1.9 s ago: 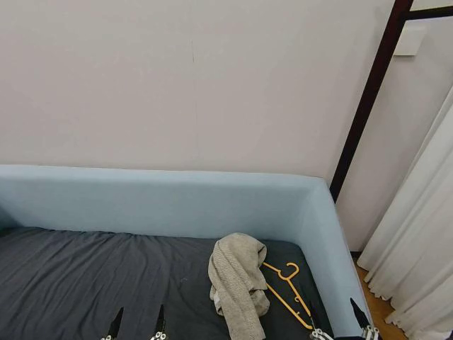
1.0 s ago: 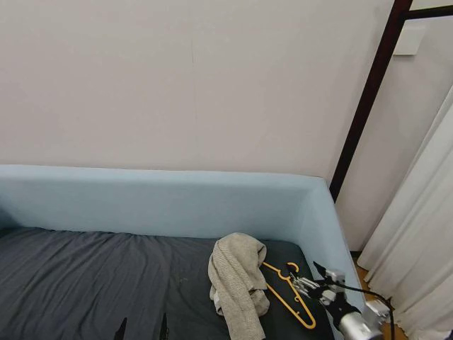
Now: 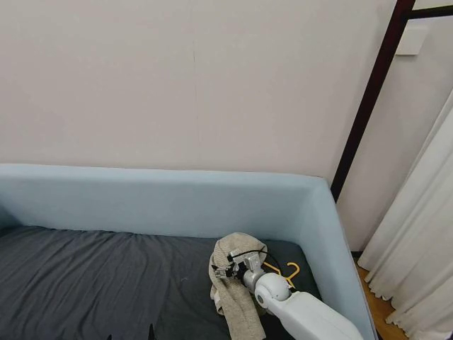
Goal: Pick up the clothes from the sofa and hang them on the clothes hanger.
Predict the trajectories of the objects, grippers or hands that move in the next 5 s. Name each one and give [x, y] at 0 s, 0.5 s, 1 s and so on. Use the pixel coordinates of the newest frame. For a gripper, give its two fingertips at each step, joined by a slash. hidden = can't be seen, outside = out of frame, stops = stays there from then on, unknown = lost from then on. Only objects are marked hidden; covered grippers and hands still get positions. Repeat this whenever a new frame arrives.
beige knit jacket: [239, 282] [238, 281] [238, 281] [231, 277] [203, 262] [170, 240] [155, 231] [176, 257] [196, 282] [208, 297] [207, 297]
robot's left gripper: [112, 338]/[149, 327] [110, 338]/[148, 326] [108, 337]/[146, 326] [105, 336]/[142, 323] [101, 335]/[138, 321] [96, 335]/[133, 319] [99, 336]/[136, 320] [108, 335]/[143, 321] stops
robot's right gripper: [232, 256]/[213, 264] [235, 259]/[223, 264] [228, 260]/[227, 260] [224, 247]/[224, 247] [188, 224]/[188, 224] [132, 165]/[132, 165] [174, 169]/[174, 169] [237, 273]/[237, 274] [271, 306]/[271, 306] [288, 288]/[278, 293] [270, 257]/[249, 266]

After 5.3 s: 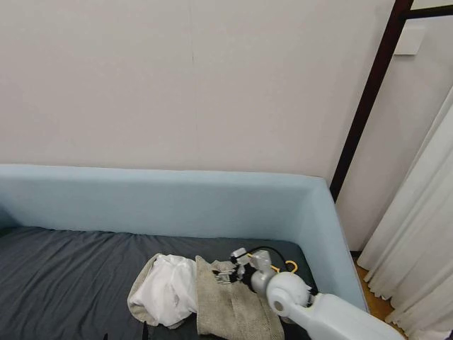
beige knit jacket: [207, 297] [207, 297] [207, 297] [207, 297] [207, 294] [200, 276] [201, 270] [205, 270] [202, 272] stops
robot's left gripper: [108, 337]/[143, 324] [104, 338]/[140, 324] [104, 339]/[140, 326] outside/[139, 326] [102, 339]/[137, 325] [98, 327]/[133, 313] [93, 290]/[127, 281] [108, 243]/[135, 247] [103, 238]/[124, 248] [136, 237]/[152, 250] [154, 238]/[168, 253]
robot's right gripper: [236, 259]/[215, 270] [214, 253]/[194, 262] [212, 256]/[197, 262] [207, 262]/[201, 264] [204, 257]/[204, 257] [195, 212]/[195, 212] [209, 197]/[209, 197] [222, 204]/[222, 204] [209, 206]/[208, 206] [215, 210]/[214, 210] [216, 209]/[216, 210]

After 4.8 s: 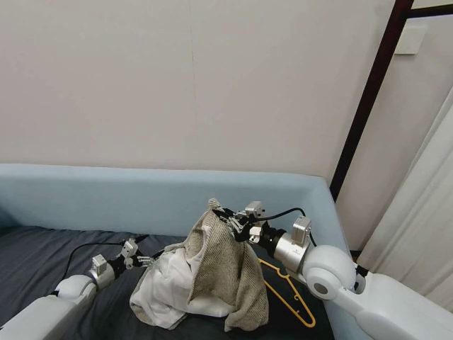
beige knit jacket: [202, 274] [203, 275] [205, 276] [204, 277] [201, 270] [194, 250] [184, 228] [181, 269] [184, 281] [185, 283] [185, 284]
robot's left gripper: [146, 236]/[161, 250] [157, 239]/[169, 253] [170, 243]/[179, 255] [174, 249]/[178, 254] [167, 242]/[167, 242] [135, 200]/[135, 200] [106, 157]/[106, 157] [110, 233]/[110, 233] [133, 258]/[133, 258] [133, 244]/[133, 244] [141, 247]/[141, 247]
robot's right gripper: [216, 210]/[216, 210] [218, 210]/[218, 211] [218, 209]/[218, 209] [218, 211]/[218, 211] [223, 213]/[223, 213] [232, 194]/[231, 194] [257, 166]/[256, 166] [237, 228]/[237, 228] [245, 248]/[245, 248] [246, 241]/[246, 241] [260, 242]/[253, 244]

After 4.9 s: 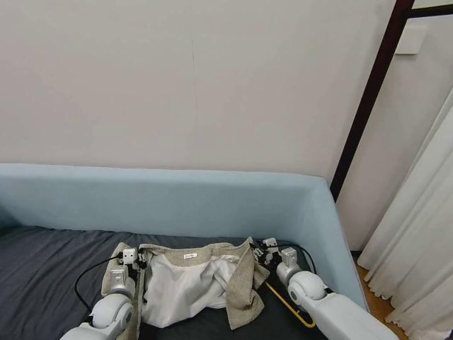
orange clothes hanger: [278, 286] [278, 286] [278, 286] [278, 286] [278, 286] [279, 285] [268, 265] [258, 250] [243, 258] [220, 275] [212, 274]
robot's left gripper: [141, 247]/[141, 247] [140, 247]/[140, 247] [142, 247]/[142, 247] [144, 248]/[144, 248] [146, 250]/[146, 250] [146, 251]/[147, 251] [146, 251]/[146, 251] [144, 248]/[144, 248] [147, 245]/[147, 245] [153, 241]/[153, 241] [162, 248]/[162, 248]
robot's right gripper: [256, 242]/[250, 244] [283, 258]/[268, 262] [302, 279]/[283, 284] [302, 284]/[284, 287] [295, 286]/[288, 287] [294, 285]/[293, 285] [290, 252]/[289, 252] [276, 251]/[275, 251] [269, 255]/[268, 256] [248, 279]/[247, 281] [240, 276]/[239, 277]

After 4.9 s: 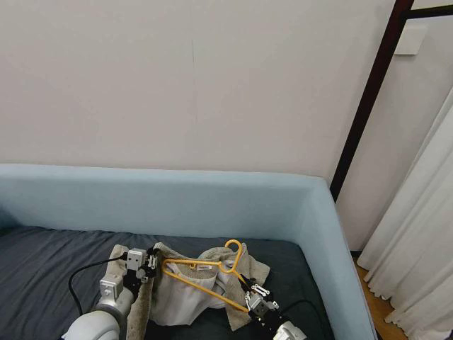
beige knit jacket: [188, 285] [192, 284] [192, 283] [192, 281] [191, 280] [190, 278] stops
orange clothes hanger: [213, 275] [208, 268] [207, 265] [207, 262] [207, 259] [204, 257] [201, 255] [198, 253] [199, 250] [201, 249] [205, 249]
robot's left gripper: [157, 246]/[158, 246] [176, 250]/[176, 250] [186, 256]/[186, 256] [197, 256]/[197, 256] [199, 260]/[199, 260] [184, 269]/[197, 272] [167, 235]/[193, 248] [151, 209]/[169, 227] [151, 213]/[160, 235] [179, 222]/[179, 243] [193, 231]/[192, 247]
robot's right gripper: [242, 277]/[241, 278] [234, 270]/[233, 271] [239, 260]/[238, 261] [237, 257]/[236, 258] [233, 259]/[232, 260] [238, 254]/[237, 255] [236, 255]/[235, 256] [224, 251]/[223, 252] [223, 249]/[222, 250] [227, 247]/[226, 248] [231, 248]/[230, 249]

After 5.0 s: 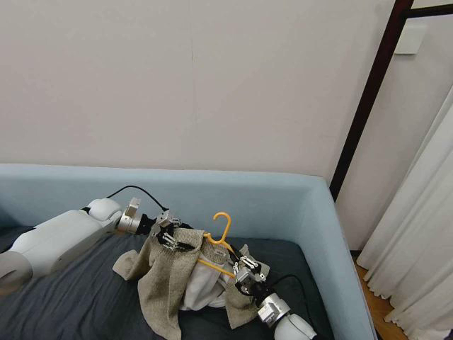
orange clothes hanger: [205, 249] [208, 253] [210, 249] [199, 236] [196, 232] [193, 241] [193, 245] [191, 246] [188, 249] [178, 252] [172, 247]
robot's left gripper: [193, 231]/[192, 247] [197, 241]/[197, 246] [195, 243]/[195, 245] [185, 233]/[185, 235] [180, 230]/[181, 232] [176, 242]/[176, 244] [175, 244]/[176, 246] [173, 246]/[173, 248] [169, 248]/[169, 250] [159, 251]/[159, 253] [153, 247]/[154, 249]
robot's right gripper: [231, 248]/[230, 249] [232, 249]/[231, 250] [232, 249]/[229, 251] [248, 246]/[232, 258] [261, 267]/[238, 275] [254, 259]/[232, 264] [249, 262]/[231, 266] [243, 269]/[239, 270] [250, 267]/[250, 267] [261, 250]/[260, 250] [255, 240]/[255, 240]

